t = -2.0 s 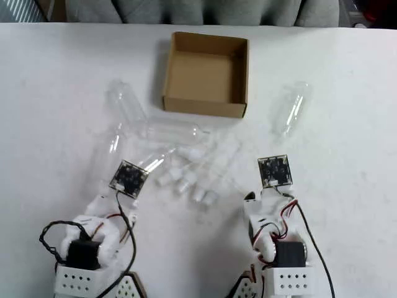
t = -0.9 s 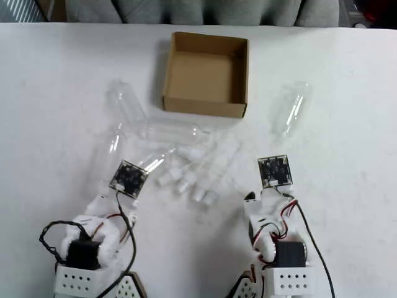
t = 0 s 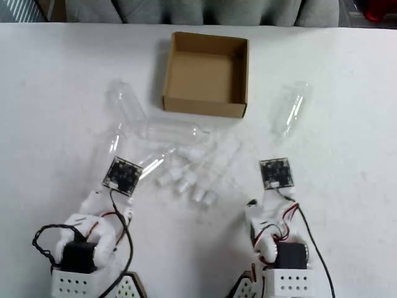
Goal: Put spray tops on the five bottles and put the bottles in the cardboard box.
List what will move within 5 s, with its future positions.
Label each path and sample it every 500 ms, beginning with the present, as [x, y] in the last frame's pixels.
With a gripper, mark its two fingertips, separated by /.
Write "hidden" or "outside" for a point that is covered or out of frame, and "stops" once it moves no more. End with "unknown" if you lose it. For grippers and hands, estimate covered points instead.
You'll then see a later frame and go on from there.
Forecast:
left gripper: [109, 191]/[115, 194] [102, 184]/[110, 187] [92, 168]/[101, 171] [90, 151]/[120, 159] [87, 141]/[116, 146] [84, 137]/[115, 142] [81, 142]/[117, 152] [92, 147]/[127, 155] [95, 146]/[121, 151] stops
right gripper: [254, 200]/[261, 201] [269, 195]/[276, 196] [270, 191]/[277, 192] [270, 192]/[277, 192] [270, 192]/[277, 192] [270, 192]/[277, 192] [270, 192]/[277, 192] [270, 192]/[277, 192] [270, 192]/[277, 192] [270, 192]/[277, 192] [271, 195]/[279, 189]

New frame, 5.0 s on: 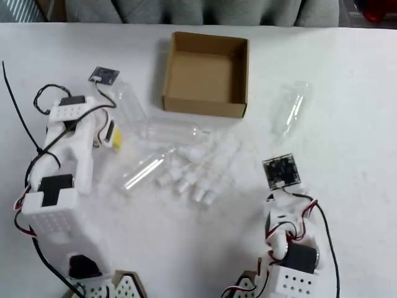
clear plastic bottle: [107, 155] [107, 155] [107, 155] [107, 155] [107, 155] [107, 155] [107, 155] [107, 155] [107, 155] [107, 149] [108, 135]
left gripper: [96, 146]/[119, 150] [96, 146]/[119, 150] [96, 146]/[119, 150] [96, 146]/[119, 150] [96, 146]/[119, 150] [96, 146]/[119, 150] [96, 146]/[119, 150] [96, 146]/[119, 150] [96, 146]/[119, 150] [96, 139]/[121, 143] [96, 123]/[125, 126]
right gripper: [271, 195]/[279, 189] [259, 197]/[273, 170] [238, 207]/[247, 184] [223, 208]/[230, 187] [215, 203]/[226, 188] [211, 197]/[221, 192] [253, 174]/[263, 169] [275, 167]/[286, 163] [290, 164]/[301, 164] [283, 146]/[297, 147] [244, 106]/[263, 106]

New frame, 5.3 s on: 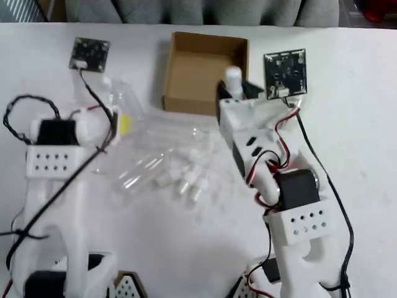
clear plastic bottle: [108, 127] [116, 133] [125, 139] [135, 145] [137, 143] [138, 144] [137, 145] [135, 143] [131, 139] [129, 136] [129, 136]
white spray top: [234, 87] [181, 62] [149, 46] [148, 45] [147, 46] [144, 52] [133, 60] [127, 62] [124, 66] [126, 69] [128, 81]
left gripper: [96, 114]/[127, 115] [103, 111]/[134, 115] [113, 111]/[144, 118] [127, 117]/[159, 127] [129, 116]/[160, 127] [131, 116]/[161, 129] [130, 117]/[159, 130] [128, 116]/[158, 128] [123, 113]/[155, 119] [121, 111]/[153, 115] [120, 111]/[153, 115]
right gripper: [221, 81]/[243, 81] [160, 47]/[187, 39] [123, 26]/[154, 15] [123, 26]/[154, 19] [122, 28]/[152, 22] [118, 36]/[148, 28] [107, 48]/[135, 38] [104, 56]/[129, 46] [107, 66]/[131, 56] [111, 69]/[135, 60] [121, 60]/[139, 53]

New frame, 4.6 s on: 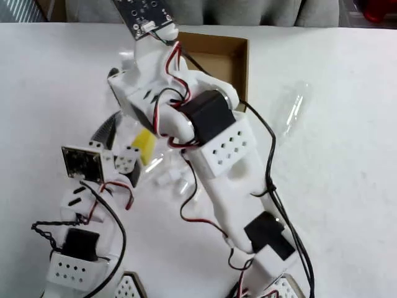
clear plastic bottle: [129, 136] [129, 136] [129, 136] [129, 136] [129, 137] [129, 136] [127, 135] [125, 135] [128, 130] [131, 126] [130, 125]
white spray top: [127, 70] [128, 84] [129, 96] [129, 96] hidden [129, 97] [126, 97] [123, 96] [127, 92] [130, 87] [129, 86]
cardboard box: [207, 75] [207, 75] [207, 75] [207, 75] [207, 75] [207, 75] [207, 75] [207, 75] [207, 75] [205, 77] [200, 83]
left gripper: [120, 111]/[153, 115] [120, 111]/[153, 115] [120, 111]/[153, 114] [120, 111]/[153, 115] [120, 112]/[153, 116] [120, 111]/[152, 114] [117, 111]/[149, 114] [114, 110]/[147, 113] [117, 108]/[149, 111] [119, 106]/[150, 109] [118, 105]/[149, 107]
right gripper: [112, 70]/[136, 61] [123, 57]/[140, 52] [130, 51]/[143, 47] [121, 70]/[132, 66] [123, 78]/[135, 73] [142, 57]/[154, 52] [192, 67]/[204, 64] [242, 78]/[254, 76] [243, 80]/[256, 79] [240, 84]/[252, 84] [235, 93]/[244, 93]

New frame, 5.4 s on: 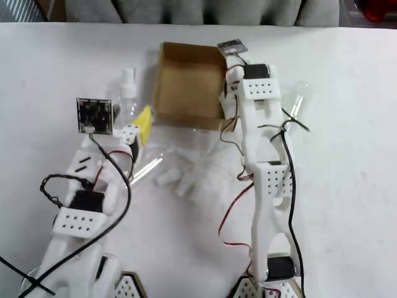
clear plastic bottle: [129, 124] [124, 123] [122, 123] [115, 122] [115, 122] [115, 122] [115, 122] [115, 122] [122, 104] [139, 87] [148, 84]
clear plastic bottle: [176, 135] [174, 143] [174, 148] [174, 149] [173, 153] [173, 161] [173, 173] stops
clear plastic bottle: [143, 168] [141, 170] [140, 171] [140, 171] [139, 174] [137, 179] [138, 191] [138, 196] stops
white spray top: [128, 86] [123, 85] [120, 84] [112, 84] [112, 84] [112, 84] [112, 84] [112, 84] [119, 57] [133, 37] [137, 34]
white spray top: [202, 183] [201, 189] [201, 193] [200, 196] [202, 197] [205, 200] [209, 209] stops
white spray top: [191, 178] [189, 185] [188, 188] [188, 188] [189, 191] [193, 195] [198, 204] [198, 207] stops
white spray top: [177, 173] [177, 176] [177, 178] [177, 178] [178, 182] [179, 188] [178, 204] [178, 208] stops
white spray top: [197, 157] [196, 164] [196, 166] [196, 167] [196, 171] [195, 178] [196, 189] stops
cardboard box: [197, 87] [194, 94] [194, 97] [194, 97] [185, 100] [182, 108] [184, 118] stops
left gripper: [117, 104]/[149, 106] [112, 104]/[144, 105] [110, 104]/[141, 104] [102, 104]/[133, 103] [102, 104]/[133, 103] [102, 104]/[133, 103] [102, 104]/[133, 103] [102, 104]/[133, 103] [109, 79]/[143, 79] [125, 62]/[158, 60] [132, 60]/[164, 57]
right gripper: [231, 101]/[238, 101] [227, 111]/[234, 111] [226, 109]/[234, 109] [222, 102]/[230, 102] [218, 109]/[226, 109] [216, 118]/[224, 118] [217, 129]/[225, 129] [219, 120]/[228, 119] [227, 138]/[236, 136] [218, 145]/[227, 142] [184, 150]/[193, 147]

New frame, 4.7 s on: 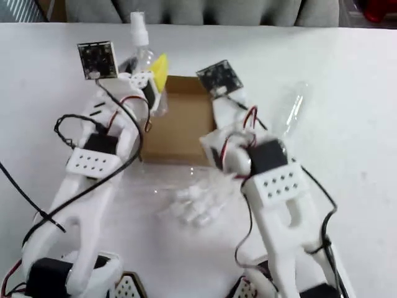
clear plastic bottle: [148, 81] [148, 86] [154, 98] [155, 106] [157, 110] [161, 112] [162, 115] [163, 104] [166, 93] [163, 84] [161, 81]
white spray top: [140, 31] [136, 37] [151, 48] [157, 56] [159, 61] [164, 64] [165, 69] [165, 60] [167, 52] [164, 47] [161, 47]
left gripper: [134, 57]/[165, 53] [131, 62]/[163, 60] [142, 70]/[174, 73] [146, 77]/[179, 81] [147, 81]/[181, 86] [151, 84]/[185, 88] [152, 86]/[188, 90] [153, 78]/[186, 81] [156, 69]/[186, 71] [153, 63]/[183, 63] [151, 61]/[179, 61]
right gripper: [210, 145]/[218, 140] [166, 153]/[176, 151] [147, 152]/[158, 146] [149, 143]/[160, 138] [154, 141]/[164, 136] [150, 147]/[162, 141] [158, 145]/[170, 140] [177, 142]/[186, 139] [189, 140]/[195, 139] stops

